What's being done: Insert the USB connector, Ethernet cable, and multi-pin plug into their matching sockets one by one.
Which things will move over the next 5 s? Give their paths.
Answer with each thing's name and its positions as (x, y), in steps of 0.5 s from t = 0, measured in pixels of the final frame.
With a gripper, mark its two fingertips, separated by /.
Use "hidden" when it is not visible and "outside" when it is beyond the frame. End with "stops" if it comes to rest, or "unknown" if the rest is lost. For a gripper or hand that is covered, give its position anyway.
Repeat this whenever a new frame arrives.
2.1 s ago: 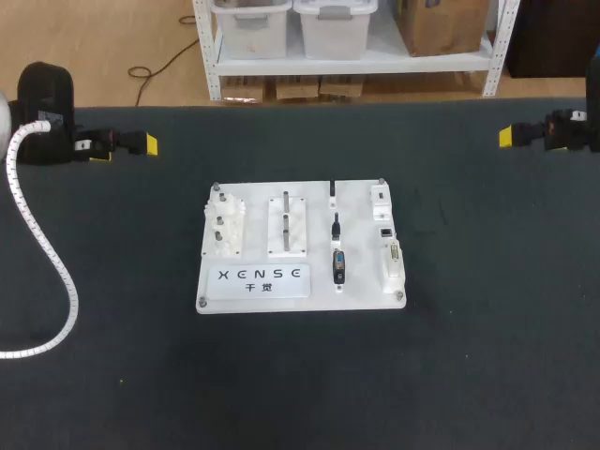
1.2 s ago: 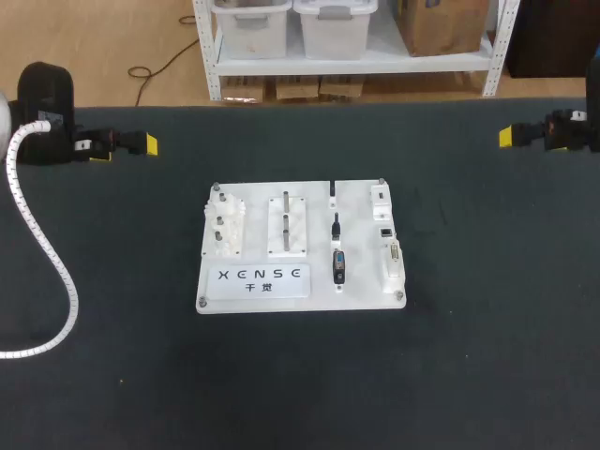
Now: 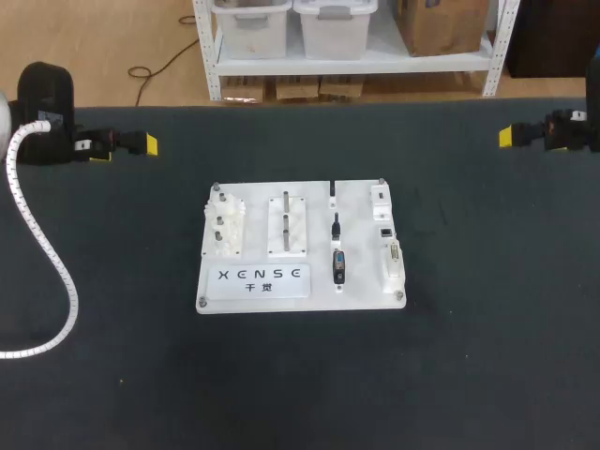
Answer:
robot's left gripper: (109, 154)/(153, 149) (128, 146)/(167, 158) (169, 165)/(189, 200) (180, 165)/(180, 209) (189, 168)/(189, 208) stops
robot's right gripper: (503, 141)/(546, 143) (503, 141)/(546, 143) (503, 141)/(546, 143) (503, 141)/(546, 143) (503, 141)/(546, 143) (503, 141)/(546, 143) (497, 142)/(540, 143) (387, 132)/(436, 132) (324, 171)/(376, 170) (317, 187)/(369, 182) (317, 187)/(370, 182)

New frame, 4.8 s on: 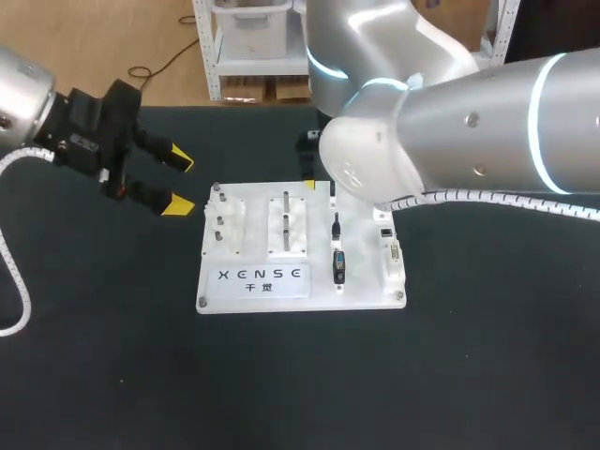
small black USB connector: (332, 188) (332, 188) (332, 188) (332, 188) (332, 188) (335, 185) (350, 171) (360, 174) (370, 179) (380, 185) (383, 189)
robot's right gripper: (316, 187)/(369, 182) (317, 187)/(370, 183) (316, 195)/(370, 191) (321, 193)/(357, 192) (327, 191)/(345, 191) (330, 188)/(335, 188) (342, 170)/(347, 170) (375, 183)/(380, 183) (383, 189)/(388, 189) stops

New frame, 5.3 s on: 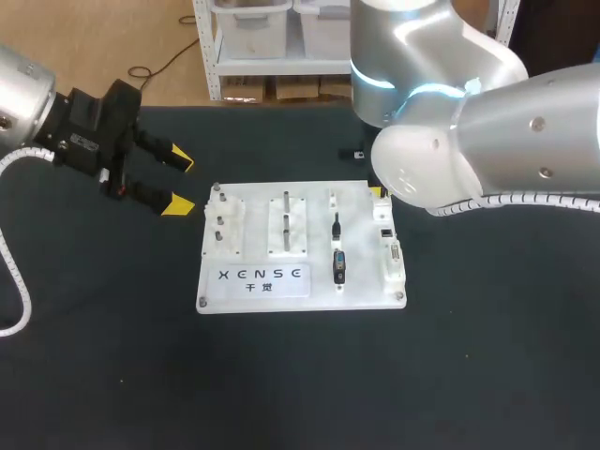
black Ethernet connector: (336, 227) (336, 227) (336, 227) (336, 227) (336, 227) (342, 219) (365, 211) (388, 218) stops
robot's right gripper: (383, 194)/(388, 194) (368, 181)/(387, 180) (324, 195)/(379, 191) (320, 226)/(372, 224) (329, 233)/(348, 232) (331, 223)/(339, 222) (368, 219)/(377, 219) (385, 226)/(394, 226) (386, 226)/(395, 227) (384, 226)/(392, 226) (387, 231)/(395, 231)

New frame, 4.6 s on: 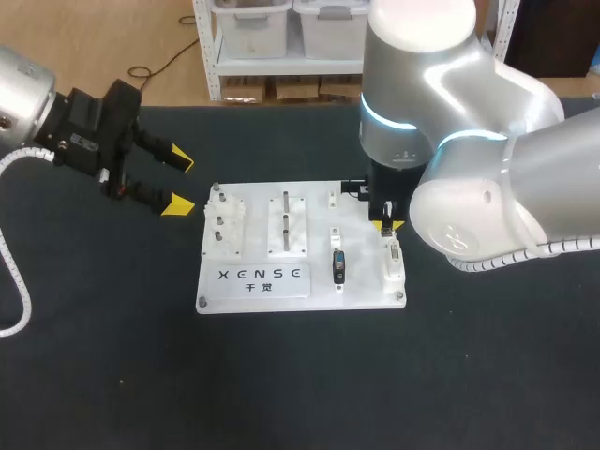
black multi-pin plug: (338, 266) (338, 266) (338, 266) (338, 266) (338, 266) (353, 258) (368, 249) (382, 240) (398, 243) stops
robot's right gripper: (384, 226)/(392, 226) (386, 232)/(394, 232) (363, 205)/(396, 206) (325, 239)/(384, 236) (323, 266)/(368, 262) (336, 270)/(346, 269) (342, 248)/(352, 247) (379, 243)/(390, 243) (395, 246)/(406, 245) stops

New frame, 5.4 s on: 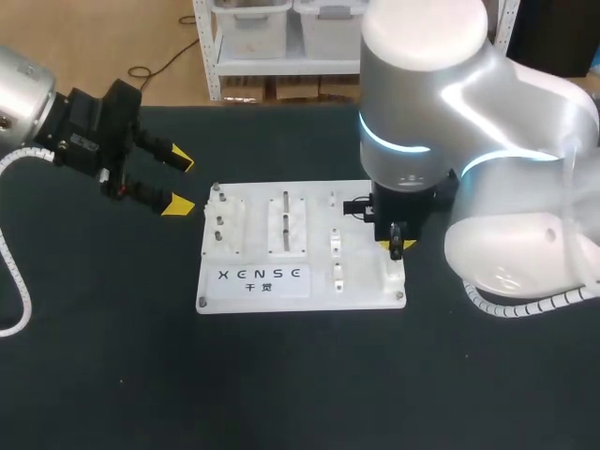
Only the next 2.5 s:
robot's right gripper: (392, 245)/(403, 244) (391, 245)/(402, 245) (393, 250)/(404, 250) (393, 255)/(404, 255) (391, 253)/(402, 253) (381, 260)/(412, 259)

